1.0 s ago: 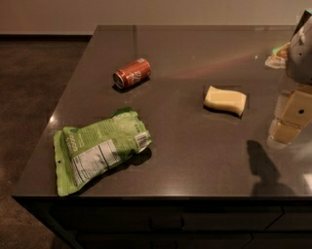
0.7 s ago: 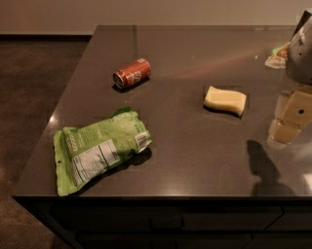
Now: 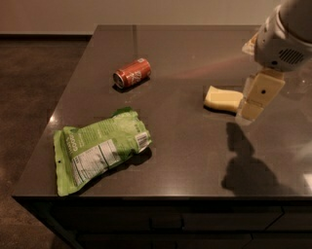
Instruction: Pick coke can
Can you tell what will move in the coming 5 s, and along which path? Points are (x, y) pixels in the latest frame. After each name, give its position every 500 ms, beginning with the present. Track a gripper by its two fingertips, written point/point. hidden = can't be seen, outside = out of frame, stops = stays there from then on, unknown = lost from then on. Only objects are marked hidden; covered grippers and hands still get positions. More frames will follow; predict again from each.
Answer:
red coke can: (132, 73) (132, 73) (132, 73) (132, 73) (132, 73) (132, 73) (132, 73) (132, 73) (132, 74) (133, 73) (137, 70)
robot gripper: (243, 121)/(245, 50) (229, 100)/(225, 36) (213, 87)/(203, 30) (197, 81)/(182, 29) (180, 80)/(162, 32) (163, 79)/(141, 34) (152, 81)/(126, 41) (149, 83)/(122, 47) (139, 83)/(125, 64) (139, 81)/(128, 64) (142, 78)/(132, 60)

